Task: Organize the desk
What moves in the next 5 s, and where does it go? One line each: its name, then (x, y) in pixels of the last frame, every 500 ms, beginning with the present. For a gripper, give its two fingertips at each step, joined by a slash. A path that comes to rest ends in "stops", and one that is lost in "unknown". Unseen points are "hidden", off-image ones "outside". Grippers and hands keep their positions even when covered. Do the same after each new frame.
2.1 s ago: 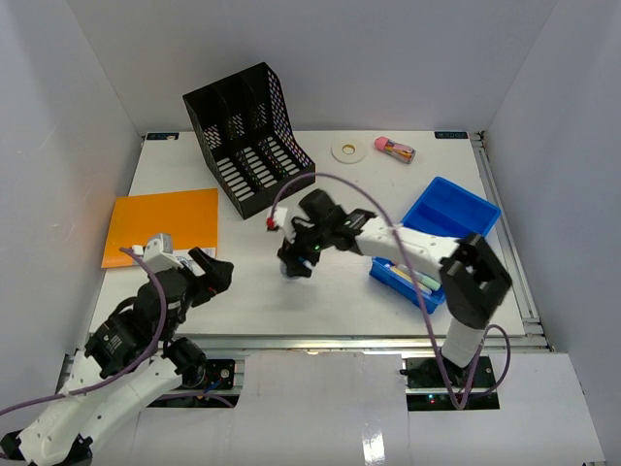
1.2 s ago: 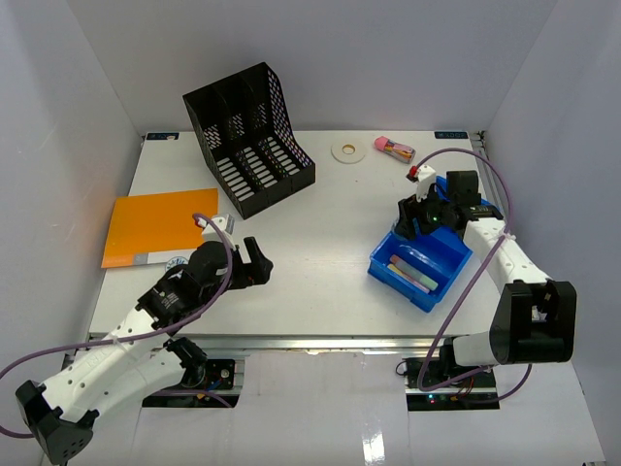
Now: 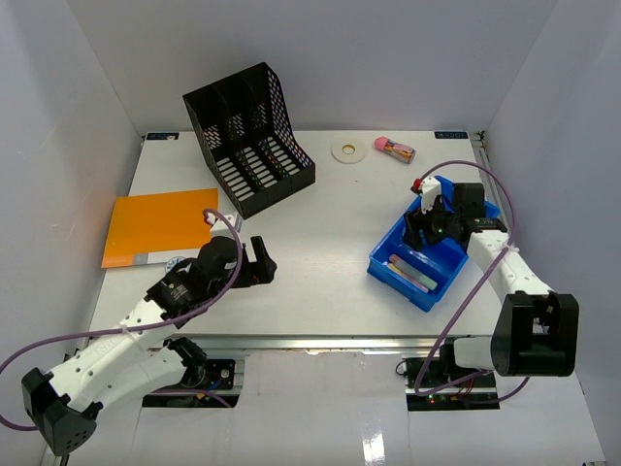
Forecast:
small blue-labelled jar: (181, 272) (181, 272) (181, 272) (181, 272) (181, 272) (182, 272) (182, 273) (239, 251) (307, 250) (325, 245) (327, 244)
robot's left gripper: (243, 267)/(274, 265) (244, 268)/(275, 265) (235, 262)/(265, 256) (196, 252)/(224, 234) (180, 276)/(204, 253) (167, 285)/(189, 261) (171, 279)/(188, 261) (245, 251)/(255, 240) (306, 256)/(311, 246) (323, 249)/(327, 239) (325, 248)/(329, 238)
robot's right gripper: (404, 239)/(421, 227) (404, 247)/(421, 236) (400, 242)/(421, 228) (398, 233)/(417, 214) (394, 236)/(412, 217) (394, 238)/(411, 218) (393, 241)/(410, 222) (386, 283)/(385, 253) (357, 277)/(357, 244) (333, 257)/(342, 228) (326, 261)/(333, 234)

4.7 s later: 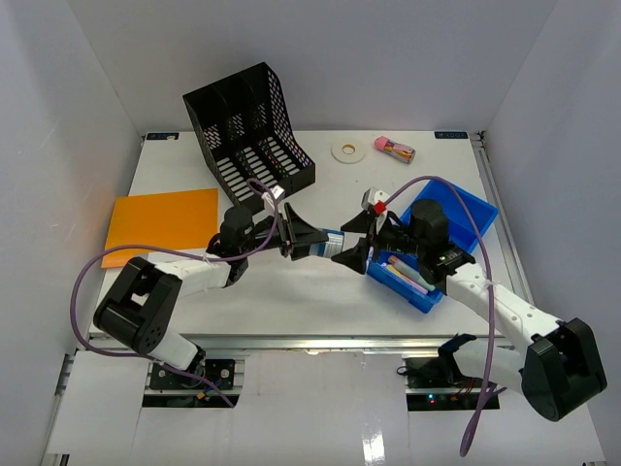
small blue-labelled jar: (327, 244) (328, 245) (333, 246) (374, 243) (432, 239) (434, 251) stops
robot's left gripper: (324, 248)/(328, 238) (326, 249)/(329, 239) (325, 251)/(329, 241) (293, 200)/(313, 199) (246, 240)/(274, 246) (239, 239)/(268, 246) (238, 238)/(267, 246) (238, 238)/(267, 246) (238, 238)/(267, 246) (235, 237)/(265, 244) (232, 236)/(262, 242)
robot's right gripper: (330, 256)/(339, 229) (327, 260)/(332, 236) (327, 260)/(330, 238) (366, 254)/(374, 233) (434, 254)/(451, 235) (440, 261)/(454, 243) (442, 262)/(454, 244) (436, 263)/(448, 244) (429, 244)/(445, 222) (399, 172)/(416, 153) (396, 163)/(413, 145)

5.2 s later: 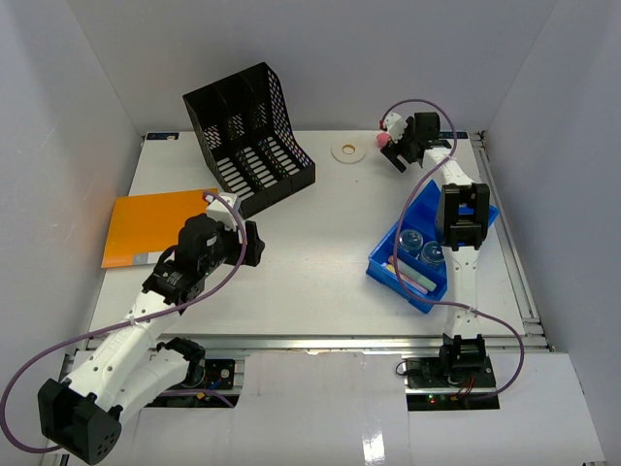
pink-capped pen tube: (396, 148) (396, 149) (390, 164) (374, 186) (368, 184) (388, 161) (434, 203) (437, 218) (438, 233) (439, 235) hidden
robot's right gripper: (397, 162)/(414, 142) (401, 155)/(411, 143) (395, 172)/(405, 161) (378, 199)/(389, 186) (373, 204)/(381, 194) (386, 171)/(396, 160) (436, 222)/(448, 213) (446, 235)/(457, 226) (444, 234)/(464, 219) (402, 184)/(423, 169) (355, 140)/(379, 139)

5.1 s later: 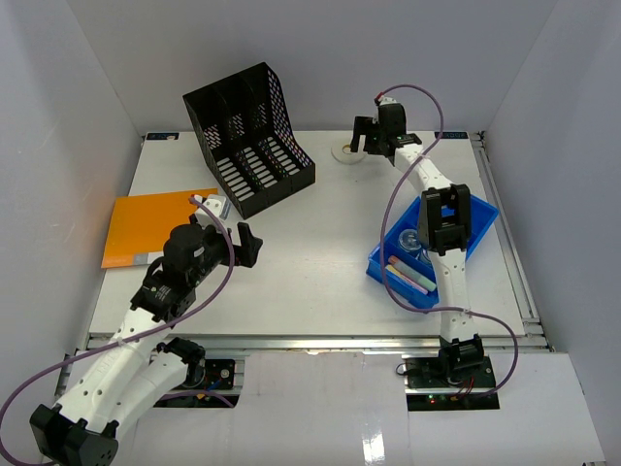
white tape roll: (348, 149) (348, 149) (348, 150) (346, 162) (339, 198) (338, 211) (338, 211) (335, 213) (335, 214) (336, 215) (337, 228)
robot's left gripper: (230, 232)/(261, 240) (230, 233)/(261, 240) (230, 233)/(261, 240) (229, 232)/(260, 239) (231, 231)/(262, 240) (231, 230)/(262, 240) (231, 229)/(261, 239) (231, 229)/(261, 239) (231, 229)/(262, 239) (255, 240)/(280, 251) (285, 247)/(302, 243)
robot's right gripper: (352, 146)/(377, 147) (353, 143)/(373, 146) (354, 150)/(367, 151) (353, 159)/(361, 160) (345, 198)/(355, 194) (344, 209)/(363, 197) (326, 230)/(337, 209) (324, 231)/(335, 208) (323, 233)/(334, 212) (328, 228)/(334, 220) (333, 241)/(336, 235)

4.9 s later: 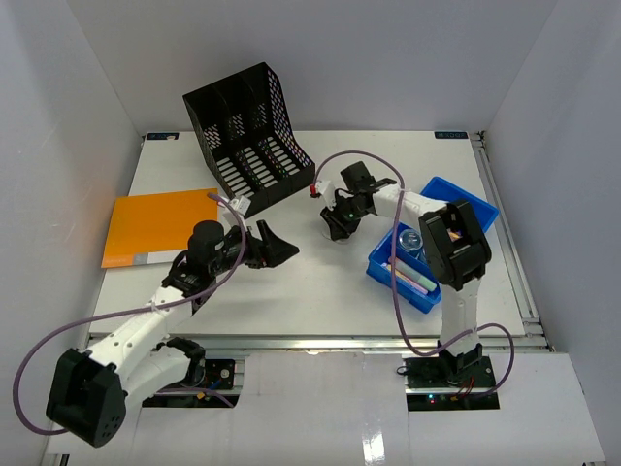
white tape roll: (339, 227) (333, 229) (318, 249) (317, 253) (315, 264) (314, 268) (314, 266) (319, 263) (409, 191) (451, 178) (447, 191)
robot's left gripper: (279, 248)/(298, 248) (295, 249)/(310, 239) (310, 245)/(315, 242) (311, 245)/(312, 245) (312, 266)/(313, 268) (309, 265)/(309, 267) (309, 263)/(310, 265) (293, 226)/(309, 257) (254, 226)/(282, 248) (248, 231)/(277, 251) (248, 233)/(276, 252)
robot's right gripper: (332, 238)/(335, 232) (332, 246)/(333, 238) (319, 264)/(318, 256) (325, 271)/(323, 242) (336, 264)/(331, 234) (328, 276)/(319, 245) (317, 265)/(315, 258) (321, 257)/(320, 255) (434, 180)/(435, 178) (455, 178)/(457, 176) (448, 193)/(460, 184)

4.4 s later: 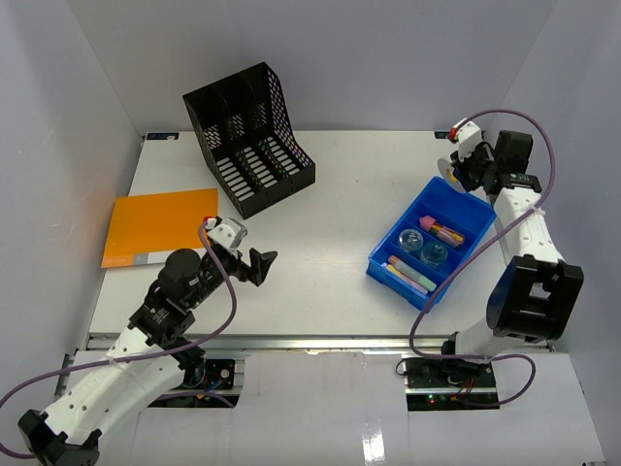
white tape roll: (452, 175) (448, 188) (444, 201) (441, 211) stops
orange folder: (162, 227) (162, 227) (162, 227) (162, 227) (162, 227) (162, 227) (162, 227) (165, 227) (170, 228) (177, 231) (177, 233)
robot's left gripper: (248, 231)/(277, 251) (249, 233)/(277, 253) (241, 230)/(271, 244) (228, 240)/(254, 235) (200, 271)/(209, 244) (189, 274)/(191, 249) (180, 262)/(181, 249) (177, 256)/(178, 255) (186, 262)/(186, 261) (194, 261)/(194, 260) (196, 261)/(196, 260)
robot's right gripper: (456, 173)/(457, 172) (450, 191)/(456, 186) (447, 190)/(468, 176) (378, 229)/(386, 208) (369, 250)/(373, 229) (369, 250)/(373, 230) (368, 252)/(372, 231) (343, 284)/(340, 258) (256, 272)/(251, 241) (223, 278)/(222, 248) (221, 260)/(221, 251)

